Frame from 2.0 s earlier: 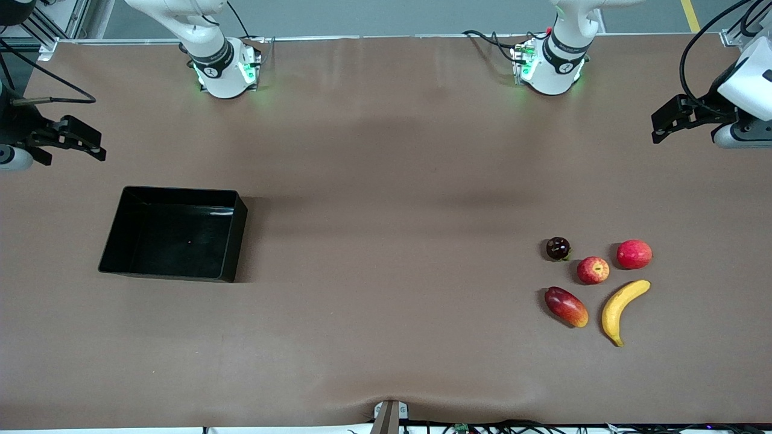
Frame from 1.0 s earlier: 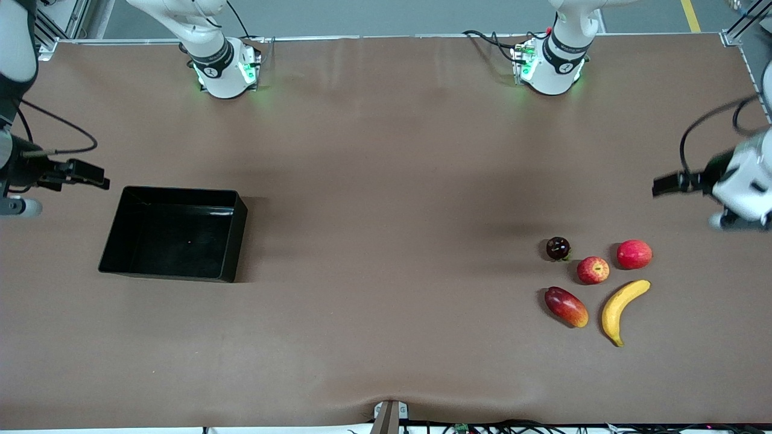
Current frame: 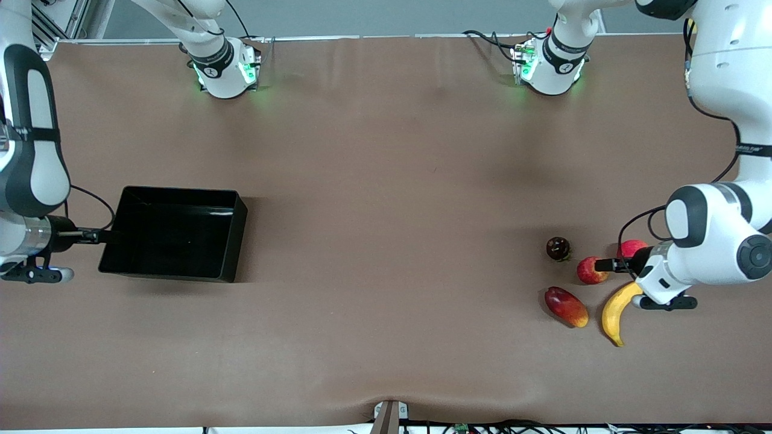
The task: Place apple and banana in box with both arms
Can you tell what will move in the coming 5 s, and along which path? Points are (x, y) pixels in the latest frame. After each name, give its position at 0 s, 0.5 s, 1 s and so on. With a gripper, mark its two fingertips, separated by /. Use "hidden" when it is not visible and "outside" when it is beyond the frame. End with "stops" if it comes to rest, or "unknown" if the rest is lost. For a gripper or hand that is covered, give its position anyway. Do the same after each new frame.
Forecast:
black box: (174, 234) (174, 234) (176, 233) (178, 233) (194, 229) (233, 225) (308, 219) (359, 219) (406, 224) stops
red-yellow apple: (592, 270) (592, 270) (597, 268) (602, 266) (627, 249) (660, 219) (643, 202) (595, 202) (533, 209) (477, 205) (442, 200)
robot's left gripper: (597, 267)/(629, 267) (584, 267)/(614, 266) (582, 271)/(612, 270) (586, 271)/(608, 271) (619, 252)/(644, 252) (649, 221)/(676, 220) (632, 205)/(660, 202) (584, 206)/(611, 201) (521, 215)/(545, 207) (465, 210)/(486, 201) (431, 202)/(452, 194)
robot's right gripper: (87, 236)/(121, 238) (85, 244)/(117, 247) (92, 240)/(115, 243) (111, 240)/(113, 240) (122, 234)/(124, 234) (166, 238)/(167, 238) (240, 230)/(242, 230) (293, 229)/(294, 229) (344, 229)/(346, 229) (340, 231)/(357, 231) (296, 229)/(330, 227)

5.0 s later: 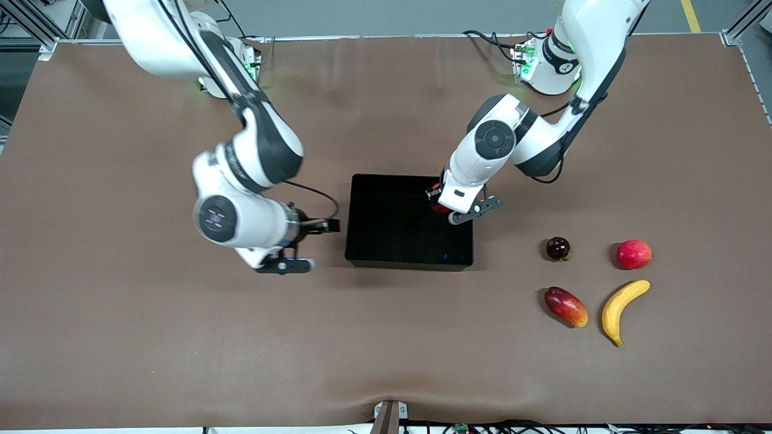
robot's left gripper: (431, 202)/(452, 194) (423, 206)/(443, 198) (421, 207)/(442, 200) (433, 212)/(465, 201) (481, 220)/(520, 211) (608, 249)/(649, 257) (638, 277)/(674, 295) (617, 290)/(650, 308) (616, 298)/(639, 312) (641, 311)/(653, 321) (647, 294)/(661, 303)
robot's right gripper: (300, 228)/(335, 227) (237, 221)/(274, 223) (152, 209)/(196, 215) (80, 194)/(126, 198) (74, 164)/(121, 167) stops

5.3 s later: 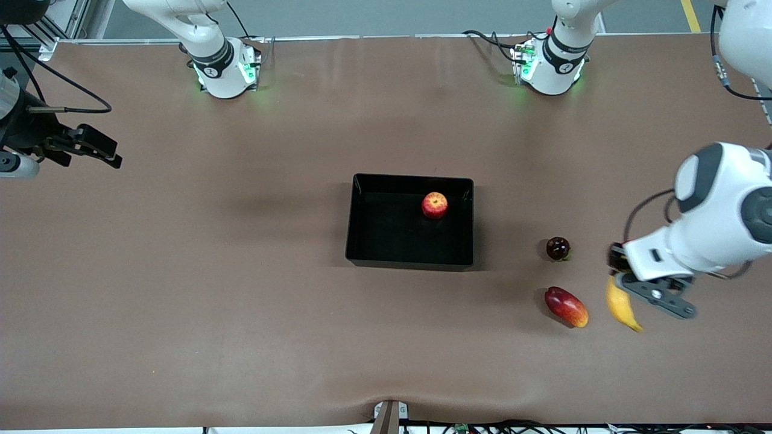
yellow banana: (624, 295) (527, 249) (443, 225) (393, 216) (390, 221) stops
robot's left gripper: (612, 272)/(627, 279) (509, 232)/(524, 236) (423, 207)/(436, 210) (380, 204)/(392, 208) (375, 212)/(386, 216) (378, 215)/(389, 219) (377, 223)/(407, 232) (438, 239)/(478, 240) (539, 239)/(585, 235) (587, 233)/(635, 223) (598, 229)/(646, 218)

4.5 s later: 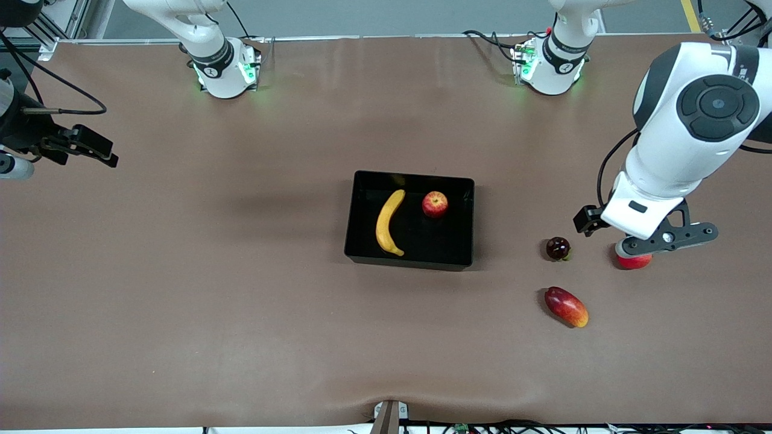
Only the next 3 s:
robot's left gripper: (587, 232)/(635, 223) (598, 229)/(646, 218) (612, 226)/(661, 214) (629, 190)/(681, 178) (644, 168)/(697, 161) (644, 148)/(697, 144) (650, 148)/(703, 147)

